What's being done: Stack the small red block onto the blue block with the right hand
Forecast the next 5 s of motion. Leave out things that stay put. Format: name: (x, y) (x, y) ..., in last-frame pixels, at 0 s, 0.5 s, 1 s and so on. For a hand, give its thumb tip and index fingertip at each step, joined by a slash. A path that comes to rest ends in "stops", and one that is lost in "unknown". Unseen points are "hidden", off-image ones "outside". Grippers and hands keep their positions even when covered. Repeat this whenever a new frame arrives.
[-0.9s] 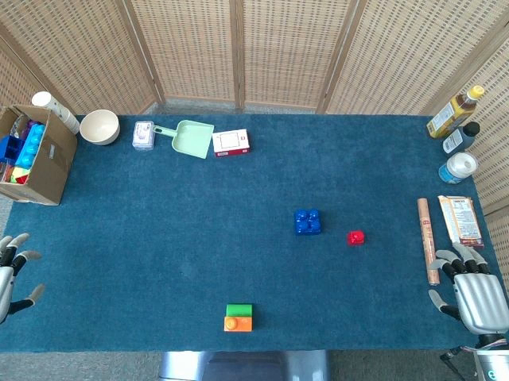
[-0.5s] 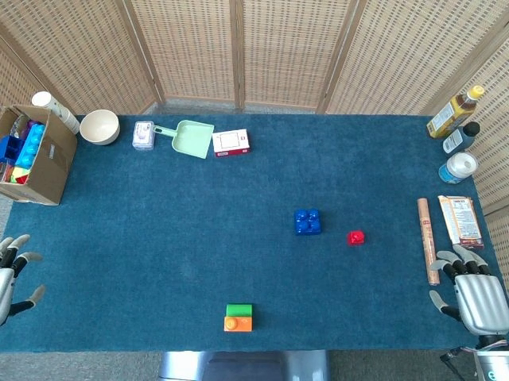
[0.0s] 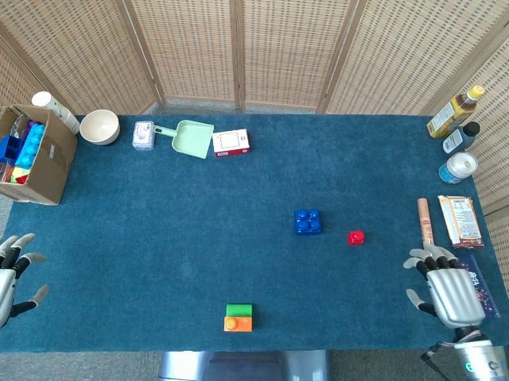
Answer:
small red block: (355, 237) (355, 237) (355, 237) (355, 237) (355, 237) (355, 237) (355, 237) (354, 239) (350, 237) (338, 237) (326, 231)
left robot hand: (48, 286)/(45, 258) (55, 286)/(54, 260) (61, 286)/(60, 260) (63, 283)/(62, 259) (64, 283)/(63, 259) (62, 285)/(62, 260) (62, 287)/(61, 262) (61, 287)/(60, 264) (59, 286)/(59, 261) stops
right robot hand: (408, 291)/(404, 266) (377, 266)/(369, 237) (359, 251)/(350, 221) (358, 247)/(352, 221) (359, 248)/(353, 224) (357, 247)/(354, 228) (356, 244)/(355, 229) (355, 246)/(353, 233) (351, 244)/(350, 231) (338, 244)/(338, 229) (328, 239)/(325, 223)

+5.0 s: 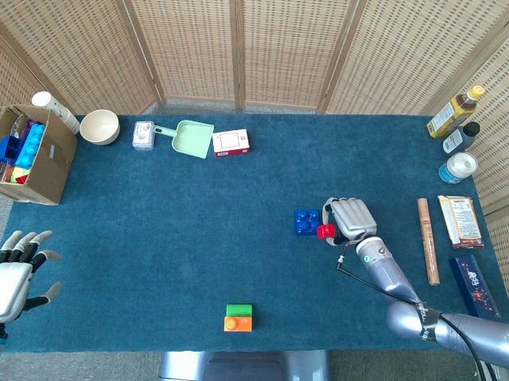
right robot hand: (328, 239)/(325, 223) (327, 232)/(324, 217) (325, 230)/(322, 215) (323, 231)/(320, 216) (322, 230)/(318, 216) (324, 230)/(319, 215) (325, 231)/(320, 216) (325, 233)/(320, 217) (326, 233)/(320, 217) (326, 232)/(321, 216) (328, 232)/(322, 201)

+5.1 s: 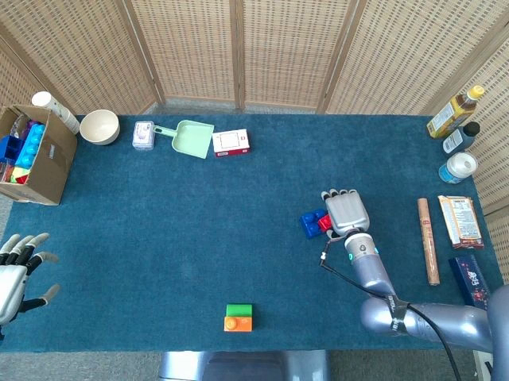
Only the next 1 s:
right robot hand: (328, 232)/(323, 197) (333, 229)/(335, 194) (338, 225)/(348, 190)

